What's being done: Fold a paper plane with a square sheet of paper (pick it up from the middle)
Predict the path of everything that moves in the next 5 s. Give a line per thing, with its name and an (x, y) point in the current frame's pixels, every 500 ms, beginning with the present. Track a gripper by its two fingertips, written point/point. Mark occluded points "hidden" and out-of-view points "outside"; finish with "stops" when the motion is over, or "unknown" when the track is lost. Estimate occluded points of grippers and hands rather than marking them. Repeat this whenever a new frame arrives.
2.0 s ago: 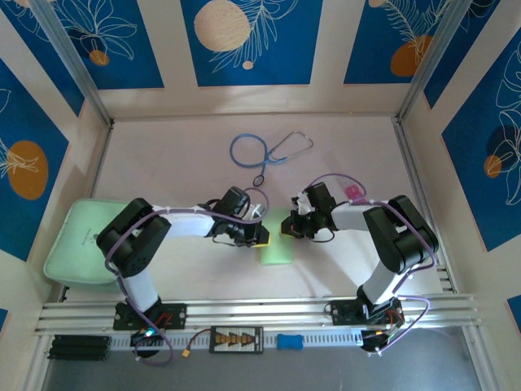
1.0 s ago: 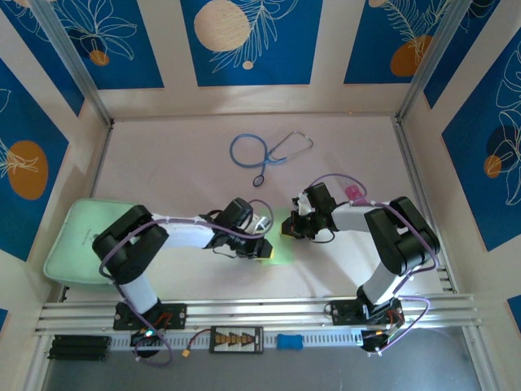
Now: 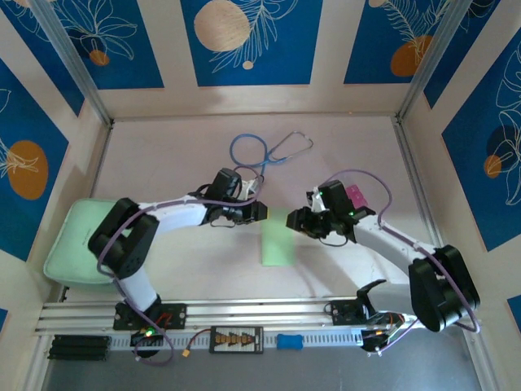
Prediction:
robot's right gripper: (287, 224)/(296, 228) (288, 245)/(297, 250) (288, 253)/(299, 260) (286, 257)/(296, 263) (285, 257)/(295, 264) (280, 250)/(289, 256) (283, 256)/(292, 262) (282, 253)/(291, 258) (276, 237)/(287, 244) (277, 235)/(285, 240) (283, 237)/(285, 238)

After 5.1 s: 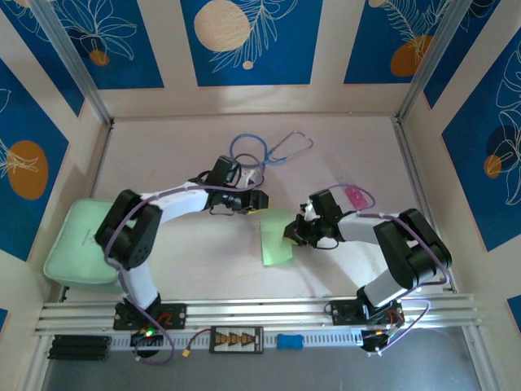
robot's left gripper: (263, 209)/(269, 207) (246, 217)/(254, 216) (265, 241)/(276, 251) (276, 250)/(287, 269) (279, 245)/(287, 259) (282, 252)/(283, 252) stops
robot's right gripper: (283, 237)/(285, 237) (284, 232)/(286, 234) (283, 231)/(285, 232) (283, 230)/(285, 231) (284, 230)/(285, 231) (284, 228)/(286, 230) (292, 225)/(297, 230) (289, 245)/(290, 247) (284, 246)/(285, 247) stops

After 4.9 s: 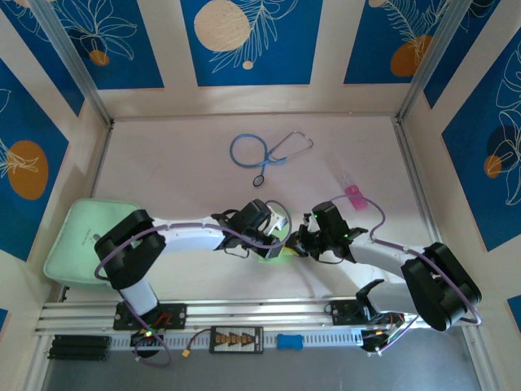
robot's left gripper: (278, 249)/(280, 250) (279, 249)/(280, 249) (278, 249)/(281, 250) (279, 249)/(280, 249) (280, 248)/(280, 248) (284, 246)/(284, 246) (284, 245)/(284, 246) (278, 243)/(278, 243) (271, 244)/(271, 245) (268, 241)/(269, 242) (266, 241)/(267, 241)

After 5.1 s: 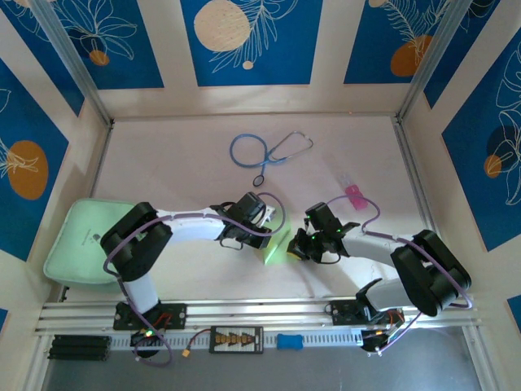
robot's right gripper: (289, 252)/(290, 252) (289, 252)/(290, 253) (290, 252)/(290, 253) (290, 252)/(291, 253) (290, 252)/(291, 253) (290, 252)/(291, 253) (291, 252)/(292, 253) (291, 252)/(292, 253) (291, 252)/(293, 253) (294, 249)/(296, 250) (292, 241)/(294, 242)

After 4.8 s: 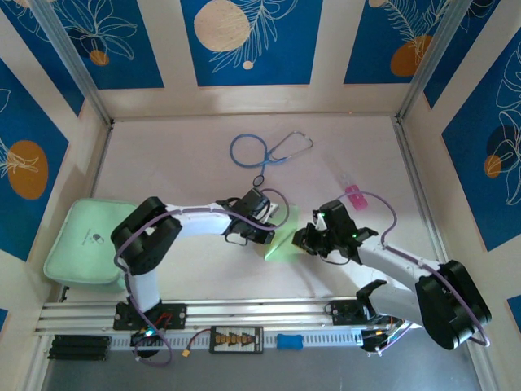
robot's right gripper: (293, 241)/(296, 243) (287, 241)/(288, 242) (278, 237)/(278, 237) (280, 244)/(281, 244) (280, 233)/(280, 234) (284, 237)/(284, 237) (287, 232)/(288, 232) (293, 227)/(293, 228) (284, 229)/(285, 229) (283, 237)/(284, 238) (283, 237)/(284, 237)

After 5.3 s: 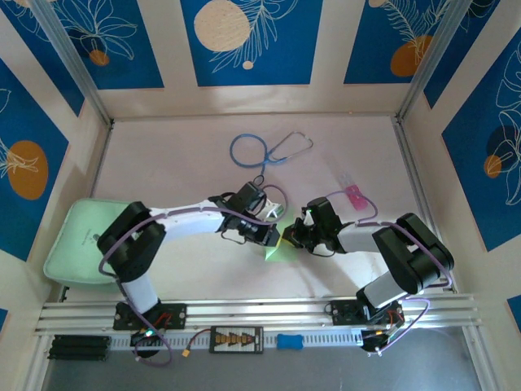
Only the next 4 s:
robot's left gripper: (278, 244)/(278, 244) (279, 254)/(280, 254) (274, 256)/(275, 256) (266, 260)/(267, 260) (260, 257)/(261, 257) (272, 250)/(272, 250) stops
robot's right gripper: (283, 237)/(284, 237) (283, 237)/(284, 238) (283, 237)/(283, 238) (283, 238)/(283, 238) (283, 238)/(283, 238) (283, 237)/(283, 238) (280, 237)/(280, 237) (287, 235)/(288, 235) (291, 226)/(291, 227)

